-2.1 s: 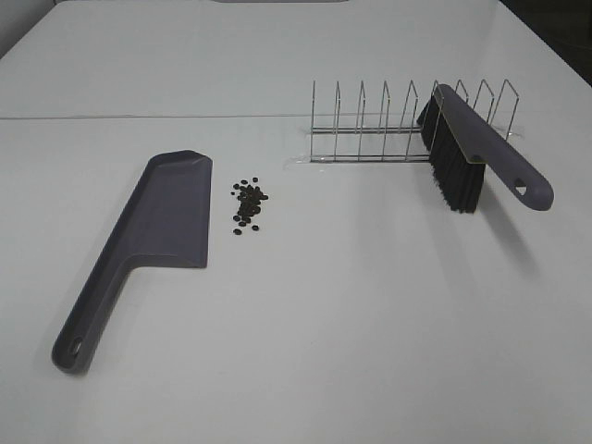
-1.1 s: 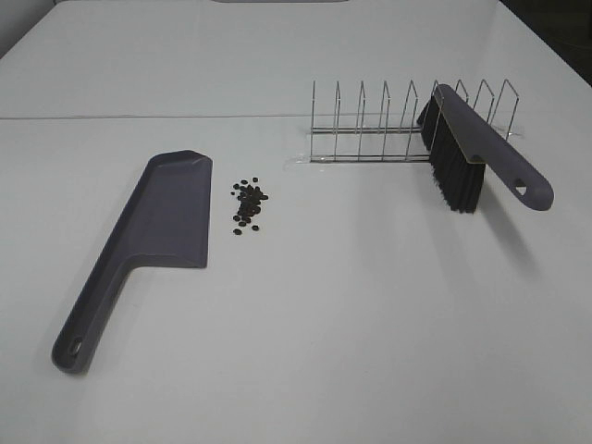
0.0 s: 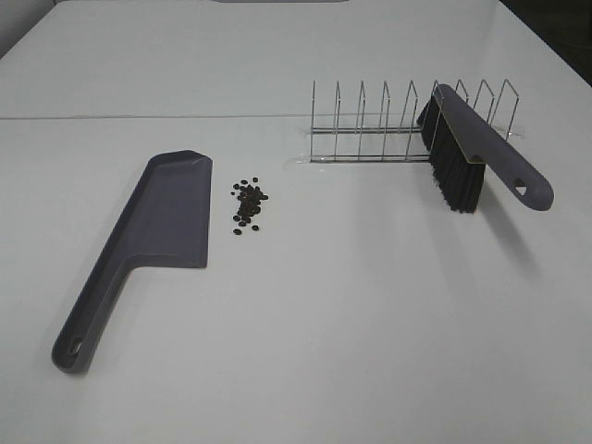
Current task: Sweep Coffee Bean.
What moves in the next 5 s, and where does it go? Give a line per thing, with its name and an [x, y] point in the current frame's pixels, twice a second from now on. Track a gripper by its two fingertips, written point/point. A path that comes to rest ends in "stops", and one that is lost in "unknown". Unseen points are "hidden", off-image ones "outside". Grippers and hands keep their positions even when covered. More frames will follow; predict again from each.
left gripper: outside outside outside outside outside outside outside [3, 200]/[46, 203] [22, 259]/[101, 265] [50, 281]/[123, 284] [68, 288]/[126, 291]

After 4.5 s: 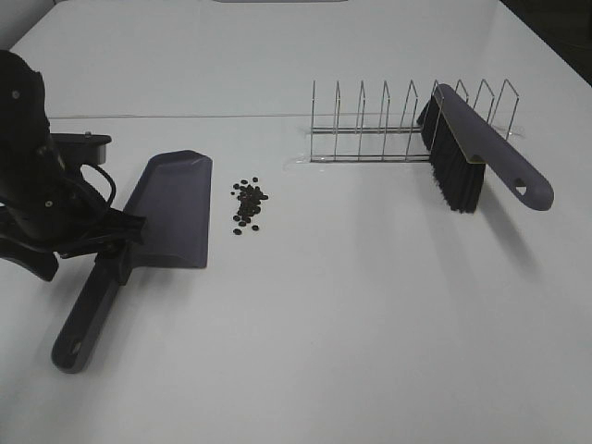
dark gray dustpan: [146, 242] [146, 242] [144, 242] [138, 221] [133, 208] stops
left gripper: [49, 280]/[123, 284] [67, 287]/[125, 290] [79, 290]/[122, 294] [73, 270]/[113, 274] [66, 258]/[108, 263] stops
right gripper: outside outside outside outside outside outside outside outside outside [455, 118]/[497, 117] [451, 142]/[482, 137]

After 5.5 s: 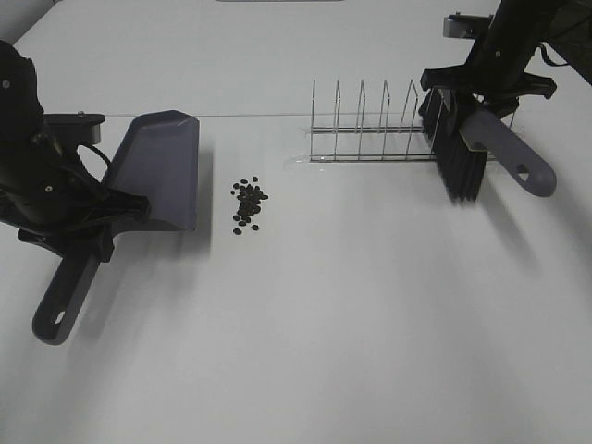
dark gray dustpan: [130, 207] [130, 207] [132, 203] [144, 222] [167, 246] stops
gray hand brush with black bristles: [479, 139] [498, 61] [501, 75] [468, 162] [444, 199] [368, 206] [284, 208] [268, 173] [339, 75] [444, 99] [553, 143]
pile of coffee beans: [248, 203] [248, 203] [248, 203] [248, 203] [248, 203] [238, 206] [226, 208] [177, 227] stops
left gripper: [64, 257]/[105, 262] [64, 257]/[105, 262] [65, 253]/[108, 258] [78, 270]/[119, 275] [103, 292]/[141, 298] stops
right gripper: [451, 134]/[482, 129] [469, 49]/[503, 44] [461, 66]/[502, 60] [422, 154]/[461, 146] [400, 188]/[433, 180] [325, 202]/[354, 191] [242, 214]/[268, 199] [229, 173]/[257, 160] [287, 63]/[319, 52] [400, 93]/[438, 84] [520, 145]/[564, 138]

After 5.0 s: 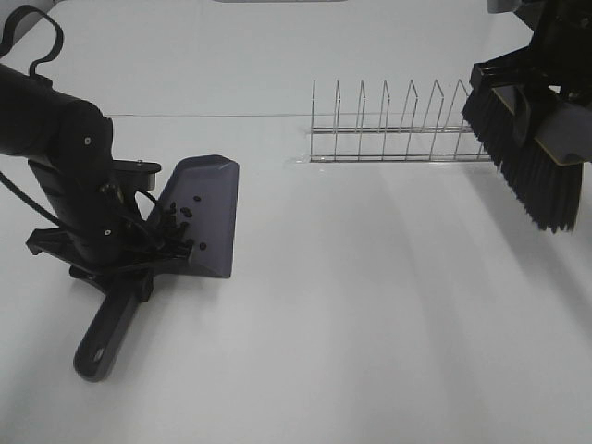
dark gray dustpan: [170, 250] [170, 250] [170, 250] [170, 250] [170, 250] [170, 250] [170, 250] [173, 252] [175, 254] [220, 233] [227, 241]
gray hand brush with black bristles: [553, 143] [536, 153] [519, 163] [502, 166] [489, 147] [475, 135] [462, 142] stops
pile of coffee beans: [174, 228] [174, 228] [174, 228] [174, 228] [174, 228] [174, 228] [174, 228] [175, 230] [176, 232] [219, 214] [225, 226]
left gripper: [106, 295]/[144, 301] [106, 295]/[144, 301] [106, 295]/[144, 301] [106, 295]/[144, 301] [106, 295]/[144, 301] [106, 295]/[144, 301] [106, 295]/[144, 301] [109, 298]/[147, 304] [111, 302]/[150, 307] [156, 281]/[195, 285] [163, 287]/[217, 289]
right gripper: [520, 145]/[564, 138] [503, 152]/[543, 145] [486, 159]/[523, 152] [471, 161]/[504, 154] [461, 141]/[492, 135] [450, 128]/[481, 123] [440, 128]/[479, 125] [445, 83]/[497, 86] [450, 39]/[514, 47] [429, 163]/[502, 148] [487, 249]/[575, 224]

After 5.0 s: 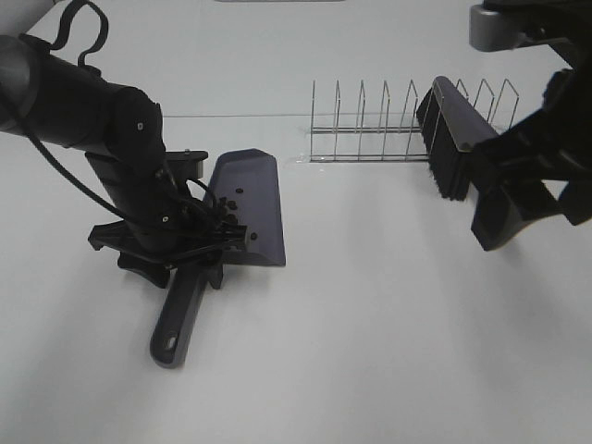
left gripper: [163, 287]/[217, 289] [119, 270]/[192, 280] [0, 227]/[85, 234] outside outside outside outside outside outside outside outside
right gripper: [487, 249]/[575, 224] [590, 331]/[590, 310] outside outside outside outside outside outside outside outside outside

